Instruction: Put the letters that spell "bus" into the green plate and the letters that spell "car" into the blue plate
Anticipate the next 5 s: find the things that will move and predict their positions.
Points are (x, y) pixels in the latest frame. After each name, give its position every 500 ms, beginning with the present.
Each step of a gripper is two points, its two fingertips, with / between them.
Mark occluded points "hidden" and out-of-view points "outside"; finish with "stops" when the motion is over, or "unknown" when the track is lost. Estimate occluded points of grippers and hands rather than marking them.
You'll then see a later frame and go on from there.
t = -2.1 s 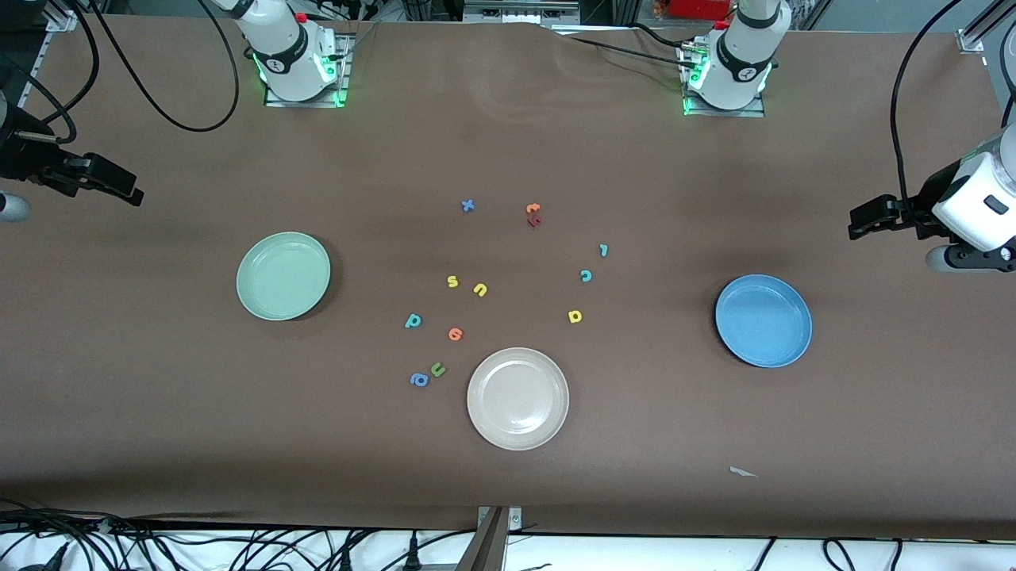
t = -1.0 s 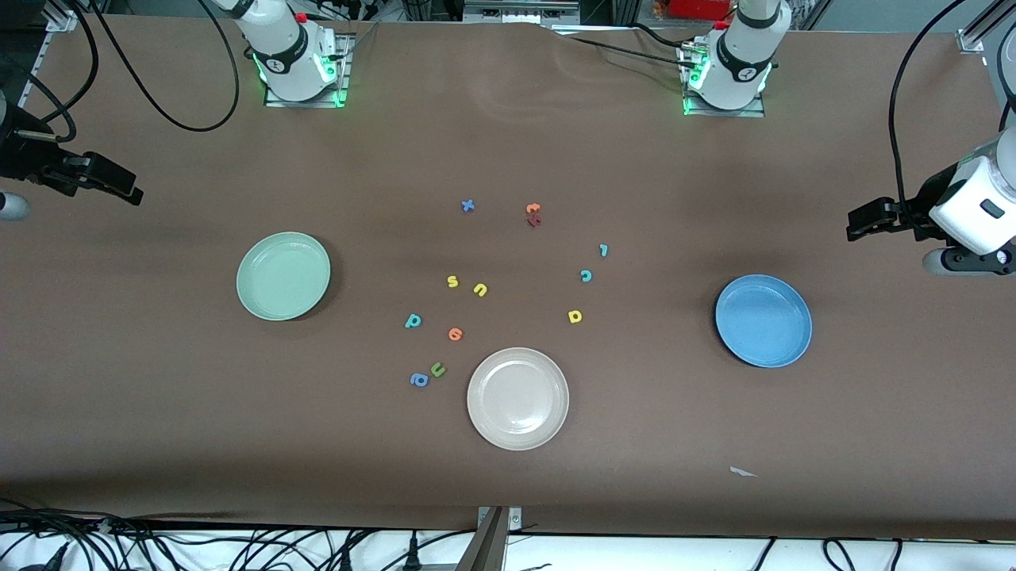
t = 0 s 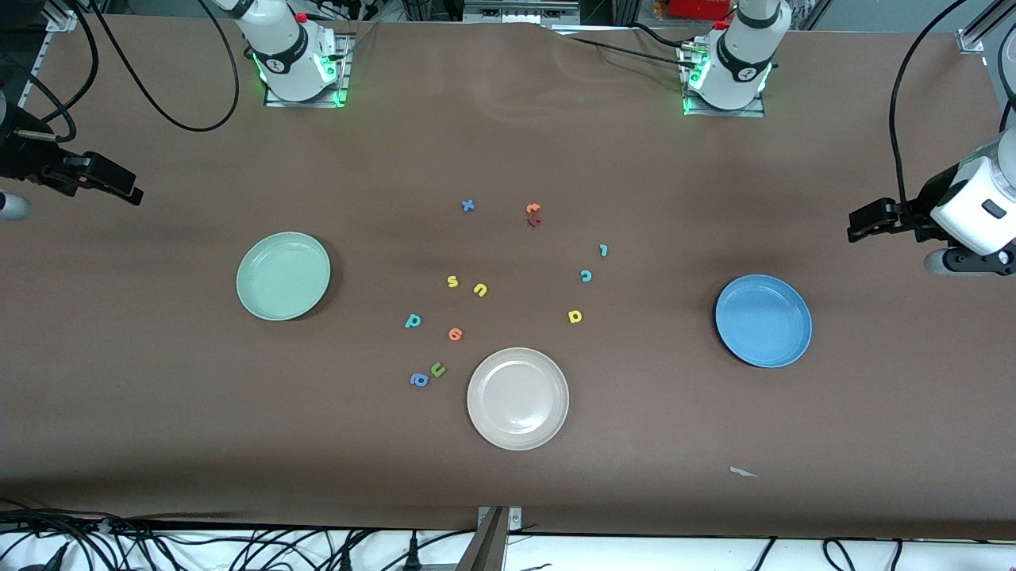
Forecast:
robot's right gripper: (78, 191)/(137, 199) (78, 191)/(137, 199) (78, 191)/(137, 199) (78, 191)/(137, 199) (78, 191)/(137, 199) (78, 191)/(137, 199) (78, 191)/(137, 199) (78, 191)/(137, 199) (78, 191)/(137, 199) (85, 192)/(145, 199) (104, 197)/(164, 203)

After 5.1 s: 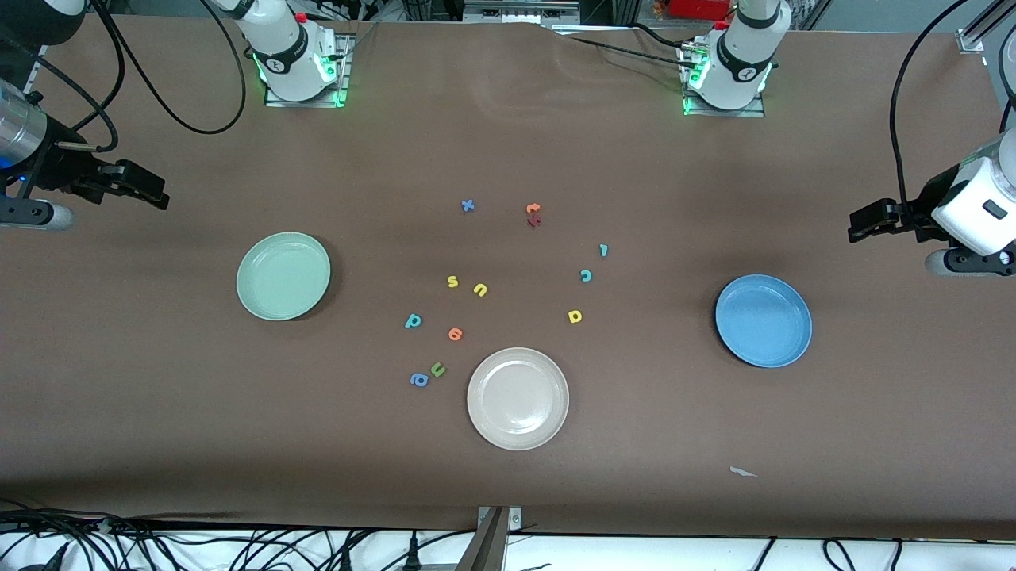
robot's left gripper: (848, 237)/(911, 237) (849, 237)/(911, 237) (849, 239)/(912, 239) (849, 240)/(911, 239) (848, 241)/(910, 240) (840, 246)/(901, 246) (759, 276)/(814, 276) (639, 292)/(688, 291) (590, 315)/(633, 315) (566, 315)/(607, 315) (559, 319)/(597, 317)
robot's right gripper: (103, 198)/(163, 204) (113, 207)/(172, 213) (175, 230)/(232, 235) (277, 256)/(327, 267) (324, 298)/(364, 310) (381, 307)/(415, 324) (393, 316)/(419, 330) (401, 321)/(414, 328) (406, 320)/(418, 325) (387, 314)/(398, 320) (308, 300)/(320, 305)

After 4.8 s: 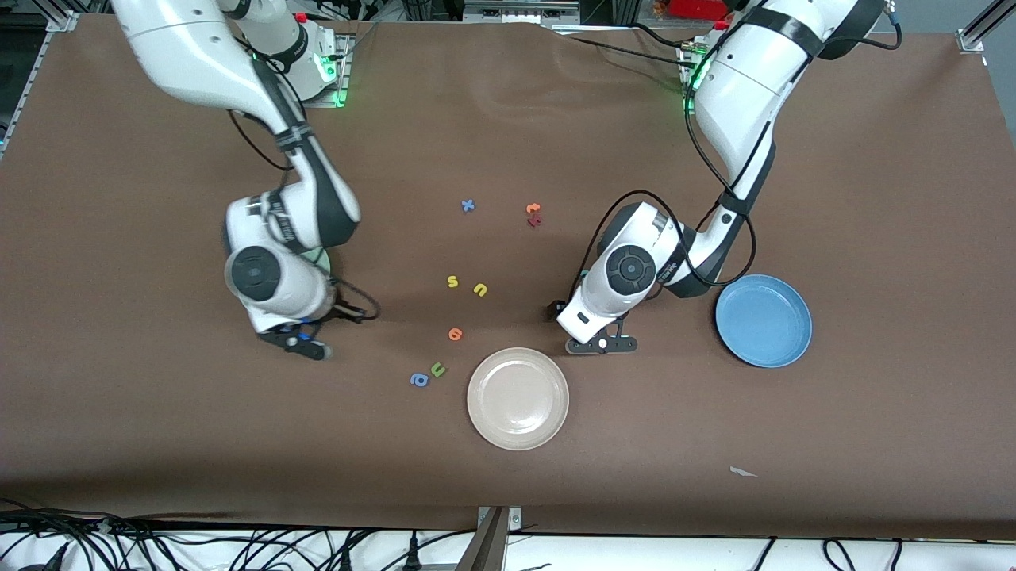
yellow letter s: (452, 281) hidden hidden hidden hidden hidden hidden hidden hidden hidden (290, 254)
robot's left gripper: (560, 317)/(601, 316) (560, 318)/(590, 316) (564, 319)/(583, 318) stops
robot's right gripper: (336, 310)/(348, 314) (288, 281)/(301, 286) (322, 270)/(348, 283) (419, 267)/(437, 288) (446, 271)/(460, 293) (447, 273)/(458, 291) (449, 279)/(455, 288) (394, 280)/(402, 288) (287, 264)/(298, 270) (285, 255)/(319, 273) (394, 262)/(417, 291)

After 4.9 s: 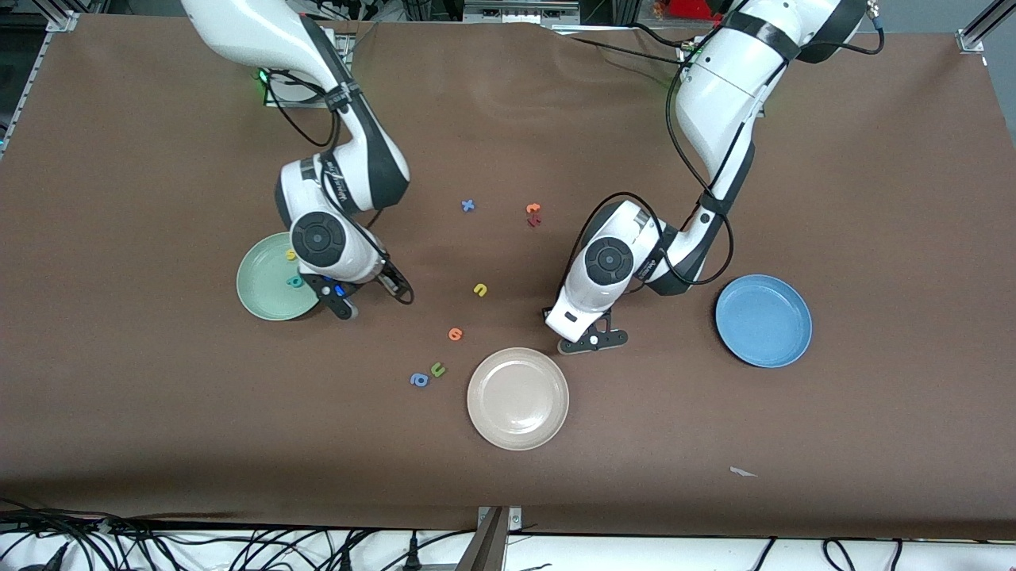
yellow letter u: (479, 289) (479, 289) hidden hidden hidden hidden hidden hidden hidden hidden (265, 265)
robot's left gripper: (563, 322)/(575, 320) (574, 325)/(586, 322) (641, 337)/(654, 336) (727, 339)/(741, 340) (754, 340)/(767, 342) (750, 325)/(766, 328) (708, 317)/(750, 323) (606, 281)/(647, 281) (581, 273)/(620, 270) (576, 277)/(612, 274) (574, 275)/(604, 272)
robot's right gripper: (368, 255)/(395, 284) (453, 283)/(470, 312) (474, 281)/(491, 306) (481, 284)/(490, 297) (480, 285)/(489, 297) (477, 287)/(484, 296) (430, 287)/(438, 295) (313, 279)/(325, 285) (259, 265)/(292, 275) (260, 262)/(307, 272) (215, 248)/(269, 256)

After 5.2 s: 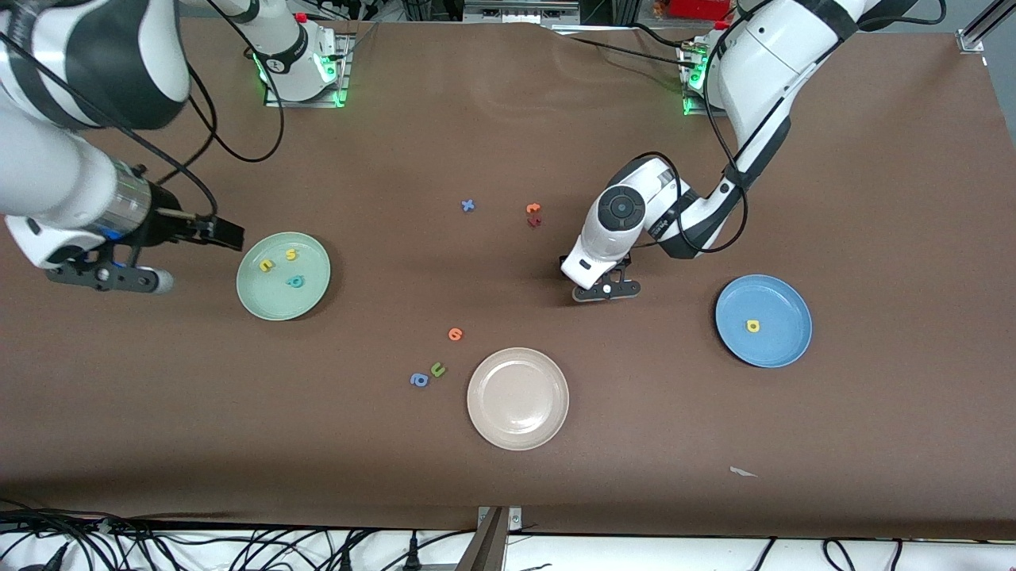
robot's left gripper: (574, 274)/(602, 272) (577, 275)/(597, 273) (578, 277)/(593, 275) (580, 277)/(591, 275) (582, 280)/(593, 279) (638, 301)/(649, 300) (712, 305)/(723, 306) (751, 311)/(768, 316) (703, 303)/(744, 314) (620, 279)/(660, 283) (596, 261)/(634, 262)
robot's right gripper: (180, 236)/(238, 244) (136, 228)/(194, 232) (78, 157)/(139, 165) (69, 187)/(130, 194) (73, 190)/(133, 197) (52, 188)/(111, 198) (59, 189)/(118, 198) (60, 189)/(119, 198) (62, 190)/(122, 198) (70, 191)/(131, 198) (73, 192)/(134, 199)

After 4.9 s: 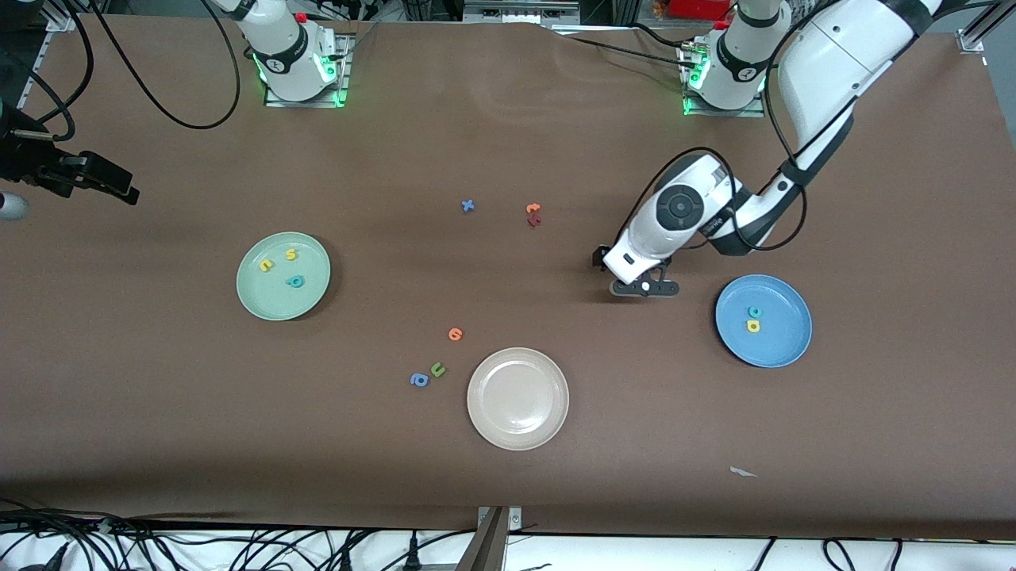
robot's left gripper: (604, 266)/(642, 268) (589, 251)/(621, 252) (596, 248)/(615, 248) (600, 249)/(609, 248) (601, 249)/(608, 248) (613, 269)/(621, 268) (662, 294)/(670, 293) (714, 307)/(723, 307) (761, 318)/(770, 319) (753, 324)/(792, 327) (774, 317)/(823, 318)

